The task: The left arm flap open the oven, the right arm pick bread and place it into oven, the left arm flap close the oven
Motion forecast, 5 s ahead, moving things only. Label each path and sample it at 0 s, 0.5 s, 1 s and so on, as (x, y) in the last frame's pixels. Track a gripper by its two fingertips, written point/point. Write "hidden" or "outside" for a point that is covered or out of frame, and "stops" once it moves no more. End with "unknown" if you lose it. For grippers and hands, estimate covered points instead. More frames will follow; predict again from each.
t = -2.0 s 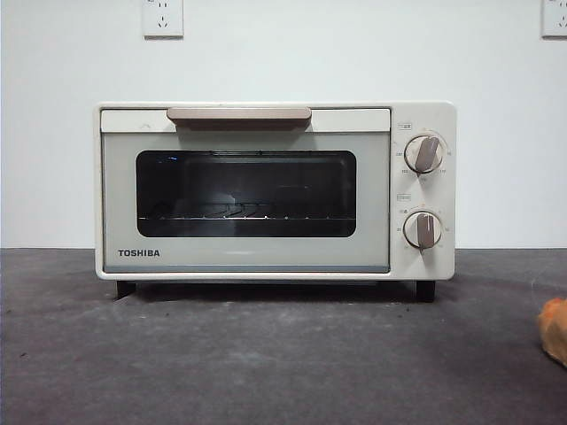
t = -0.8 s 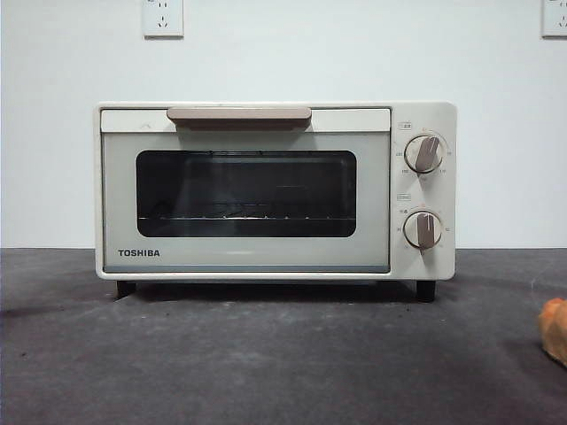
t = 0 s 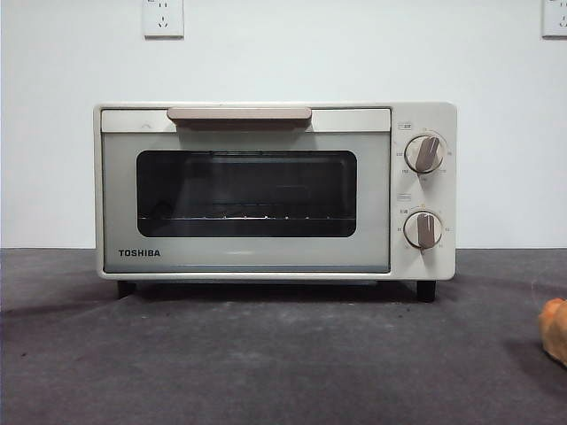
golden bread loaf: (559, 332) (559, 332) (559, 332) (559, 332) (559, 332) (559, 332) (559, 332) (559, 332) (562, 246) (565, 85) hidden
left gripper: outside outside outside outside outside outside outside outside outside (116, 11)/(122, 4) (174, 49)/(181, 42)
right gripper: outside outside outside outside outside (558, 219)/(565, 213) (547, 314)/(565, 304) (560, 343)/(565, 330) outside outside outside

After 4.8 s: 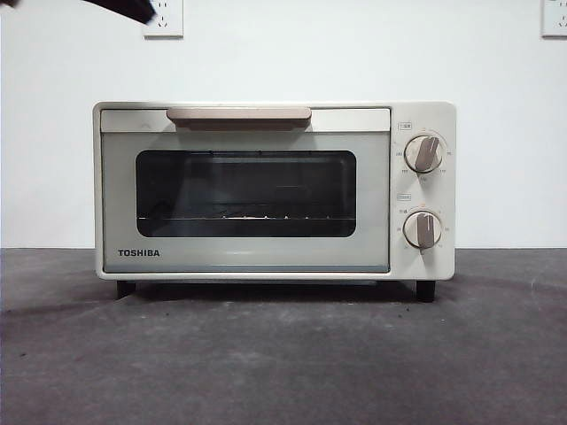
golden bread loaf: hidden hidden hidden hidden hidden hidden hidden hidden hidden (461, 14) (333, 107)
oven door with window and brown handle: (245, 189) (245, 189) (245, 189) (245, 189) (244, 189) (240, 200) (234, 220) (230, 253) (230, 285) (231, 297) (231, 297)
left gripper: (147, 23)/(154, 15) (208, 81)/(215, 74) (224, 108)/(231, 102) (220, 110)/(227, 106) (220, 116)/(227, 112) (227, 152)/(237, 147) (215, 208)/(225, 201) (201, 261)/(211, 253) (169, 263)/(179, 256) outside outside

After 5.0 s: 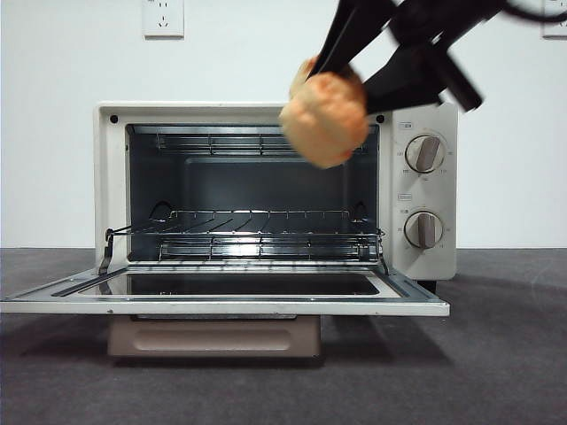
golden bread loaf: (325, 113) (298, 177) (290, 195) (288, 203) (288, 205) (288, 205) (288, 205) (288, 203) (289, 195) (289, 187) (291, 197)
oven door with window and brown handle: (231, 297) (231, 297) (231, 297) (231, 297) (231, 297) (231, 297) (231, 297) (231, 292) (231, 256) (241, 193) (245, 189)
left gripper: outside outside outside outside (82, 33)/(94, 25) (57, 191)/(64, 185) (25, 275)/(30, 270) (6, 335)/(11, 330) (43, 289)/(51, 281) (97, 182)/(101, 177) (105, 121)/(108, 117)
right gripper: (309, 78)/(351, 110) (290, 153)/(322, 172) (272, 173)/(321, 196) (261, 115)/(326, 150) (381, 0)/(444, 8) outside outside outside outside outside outside

